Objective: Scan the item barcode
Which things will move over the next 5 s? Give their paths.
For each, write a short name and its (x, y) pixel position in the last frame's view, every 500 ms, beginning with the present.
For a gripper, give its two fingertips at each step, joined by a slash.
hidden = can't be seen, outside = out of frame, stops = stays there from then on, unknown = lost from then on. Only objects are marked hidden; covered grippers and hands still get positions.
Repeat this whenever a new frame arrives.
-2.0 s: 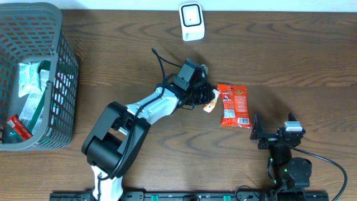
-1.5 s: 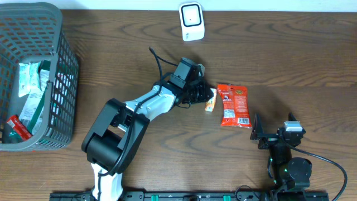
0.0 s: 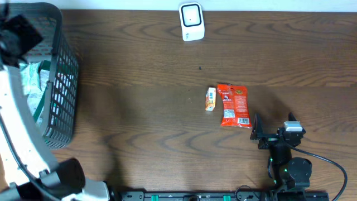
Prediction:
robot's left gripper: outside/(23, 19) (1, 58)/(25, 45) (20, 68)/(43, 59) (26, 67)/(41, 62) (17, 66)/(32, 56) (26, 72)/(41, 65) (30, 69)/(30, 68) outside (2, 58)/(24, 48) (22, 73)/(42, 66) (13, 56)/(19, 54)

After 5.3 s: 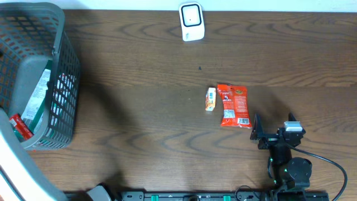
light blue wipes packet: hidden (115, 76) (178, 101) (188, 106) (197, 110) stops
robot's left gripper: outside (146, 75)/(152, 75) (175, 94)/(194, 95) (193, 90)/(194, 90) (204, 95)/(205, 95) (207, 104)/(208, 104) (199, 94)/(201, 94) (211, 109)/(213, 109) (209, 117)/(211, 117) (199, 108)/(201, 109) (187, 104)/(190, 105)

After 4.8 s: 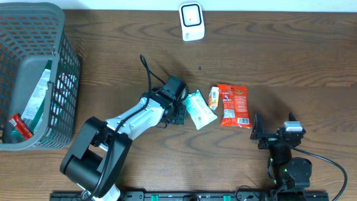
slim red stick packet: (24, 131) (24, 131) (24, 131) (24, 131) hidden hidden hidden hidden (24, 131) hidden (32, 126)
robot's left gripper: (184, 111)/(186, 112) (189, 99)/(192, 100) (190, 96)/(194, 97) (187, 101)/(188, 101) (194, 100)/(196, 100) (181, 97)/(184, 98) (95, 45)/(117, 41) outside/(10, 64) outside/(13, 105) (14, 128)/(27, 112) (26, 117)/(28, 115)

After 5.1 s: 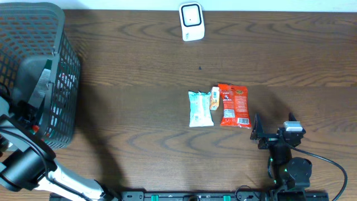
slim red stick packet: (32, 126) (31, 86) (96, 75) (162, 100) (178, 108) stops
robot's left gripper: (27, 115)/(28, 115) outside (104, 63)/(105, 63) (179, 98)/(180, 98) (181, 98)/(191, 98) (185, 101)/(186, 101) (180, 98)/(190, 99) (76, 28)/(102, 19) outside/(6, 52) (25, 97)/(50, 84) (37, 97)/(60, 87)

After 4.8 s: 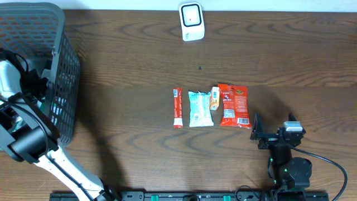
green and white 3M package: (39, 100) (35, 99) (33, 99) (33, 99) (33, 99) (32, 98) (7, 87) (92, 73) (150, 90) (149, 99) (147, 100)
robot's left gripper: (36, 99)/(60, 88) (31, 95)/(53, 83) (18, 88)/(43, 75) (30, 100)/(55, 90) (33, 97)/(53, 88) (40, 93)/(41, 93) outside (84, 66)/(86, 65) (161, 88)/(163, 88) (158, 92)/(176, 89) (137, 83)/(138, 83)

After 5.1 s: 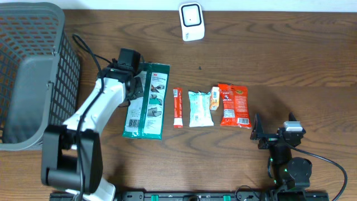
slim red stick packet: (178, 108) (178, 108) (185, 109) stops
green and white 3M package: (147, 100) (154, 102) (163, 103) stops
robot's left gripper: (132, 85)/(133, 85) (140, 96)/(141, 96) (151, 100)/(153, 99) (141, 88)/(152, 87) (132, 88)/(156, 86) (102, 93)/(125, 86) stops
robot's right gripper: (257, 114)/(287, 114) (257, 114)/(287, 114) (257, 114)/(287, 114) (257, 114)/(287, 114) (257, 114)/(287, 114) (257, 114)/(287, 114) (257, 114)/(287, 114) (257, 114)/(287, 114) (282, 106)/(320, 107) (275, 93)/(312, 93) (267, 89)/(273, 89)

